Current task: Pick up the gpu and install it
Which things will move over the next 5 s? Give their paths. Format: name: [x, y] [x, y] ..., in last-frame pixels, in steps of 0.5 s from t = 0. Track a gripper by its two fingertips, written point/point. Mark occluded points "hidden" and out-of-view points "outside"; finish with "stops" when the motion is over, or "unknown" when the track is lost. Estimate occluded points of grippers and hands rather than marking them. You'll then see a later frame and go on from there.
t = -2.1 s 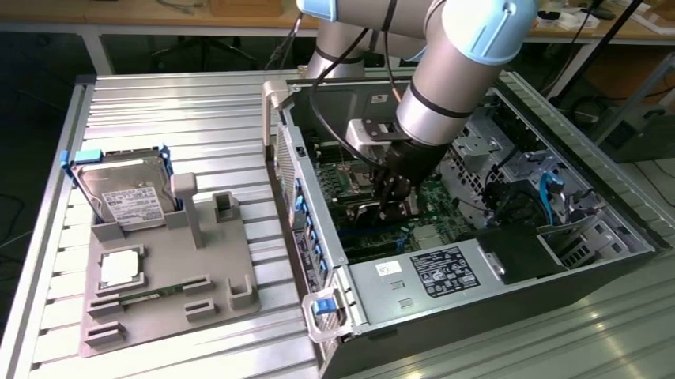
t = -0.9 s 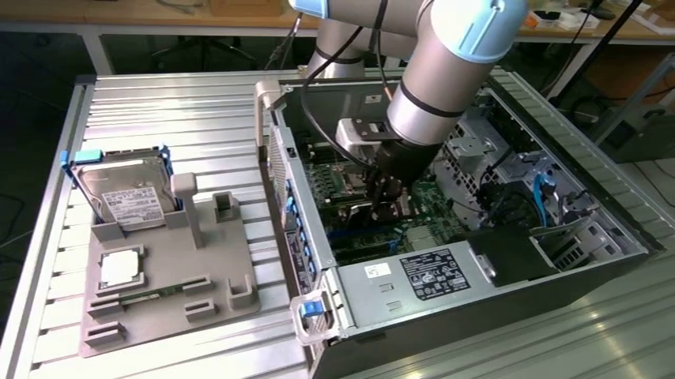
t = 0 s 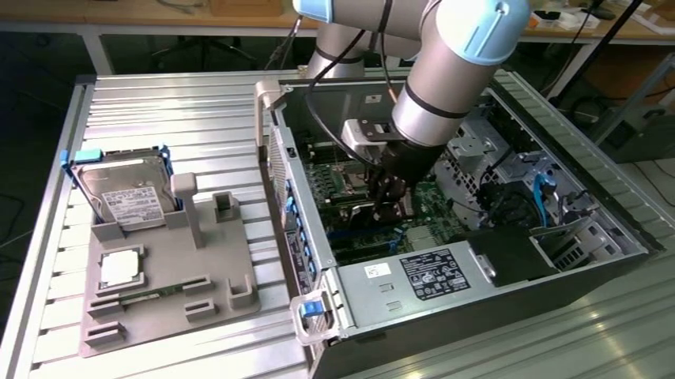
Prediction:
gripper: [367, 213]/[371, 222] [364, 211]/[368, 220] [358, 212]/[361, 221] [357, 212]/[360, 221] [356, 213]/[359, 222] [356, 212]/[360, 221] [356, 212]/[359, 221] [355, 211]/[358, 220] [354, 214]/[357, 224] [353, 215]/[356, 225] [359, 217]/[362, 226]

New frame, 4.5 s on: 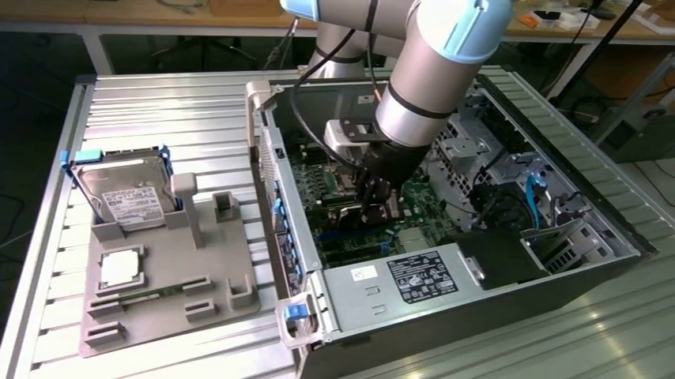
gripper: [353, 215]/[356, 225] [359, 217]/[362, 226] [359, 221]/[363, 230] [359, 221]/[363, 230] [360, 220]/[363, 230] [363, 192]/[374, 221] [367, 208]/[368, 208] [361, 211]/[361, 212] [356, 208]/[356, 208] [343, 203]/[343, 203] [334, 204]/[334, 204]

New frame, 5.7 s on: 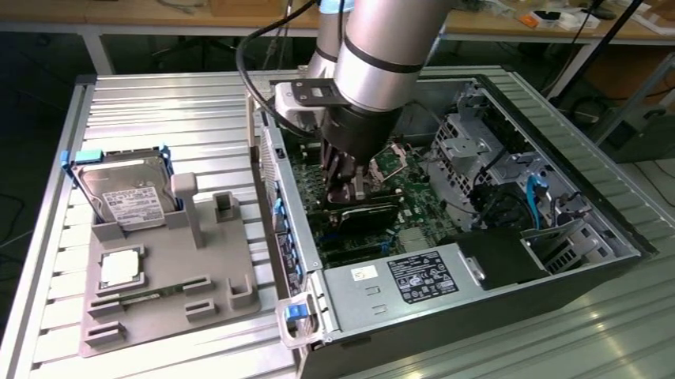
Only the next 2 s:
gripper: [326, 203]/[326, 204] [311, 204]/[311, 204] [304, 203]/[304, 204] stops

